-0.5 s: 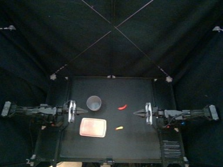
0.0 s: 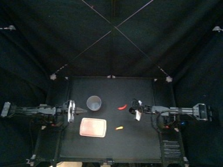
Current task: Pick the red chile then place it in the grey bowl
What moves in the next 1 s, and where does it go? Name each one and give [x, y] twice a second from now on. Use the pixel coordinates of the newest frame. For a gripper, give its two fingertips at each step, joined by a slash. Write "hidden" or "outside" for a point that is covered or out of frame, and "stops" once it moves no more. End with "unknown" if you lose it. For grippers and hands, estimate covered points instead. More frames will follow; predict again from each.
right gripper: [131, 109]/[130, 113] [124, 106]/[123, 115] [122, 106]/[122, 111]

